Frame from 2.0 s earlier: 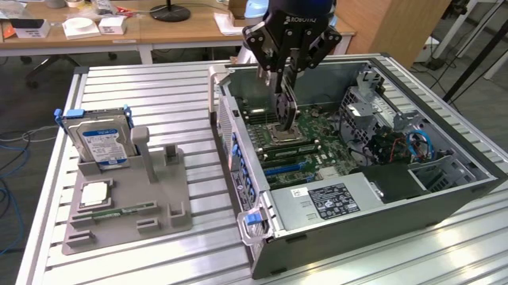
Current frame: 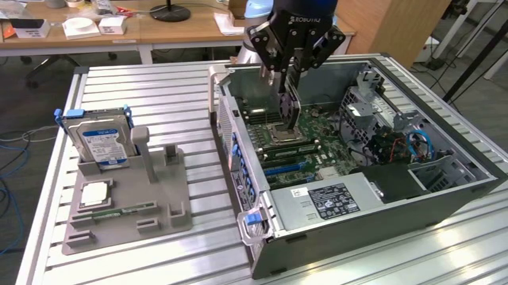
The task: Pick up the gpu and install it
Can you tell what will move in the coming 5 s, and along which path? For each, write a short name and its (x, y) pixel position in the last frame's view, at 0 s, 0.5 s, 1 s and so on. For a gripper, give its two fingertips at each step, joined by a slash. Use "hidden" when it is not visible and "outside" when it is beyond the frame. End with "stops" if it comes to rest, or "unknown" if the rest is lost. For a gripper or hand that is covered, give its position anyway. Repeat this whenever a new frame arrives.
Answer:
gripper: (290, 90)/(280, 90) (290, 89)/(281, 90) (291, 89)/(282, 90) (292, 89)/(282, 90) (293, 89)/(283, 90) (294, 89)/(284, 90) (294, 89)/(285, 90) (296, 89)/(286, 90) stops

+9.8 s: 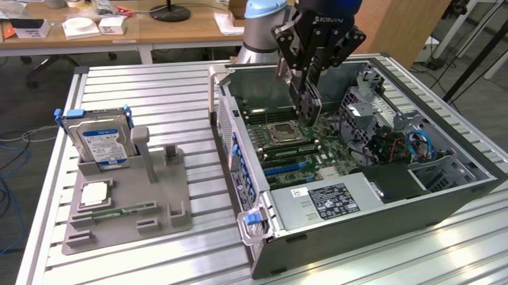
gripper: (309, 88)/(299, 88) (310, 88)/(301, 88) (311, 87)/(302, 88) (312, 87)/(303, 88) (314, 87)/(304, 88) (315, 87)/(305, 88) (316, 87)/(307, 88) (317, 87)/(308, 87) stops

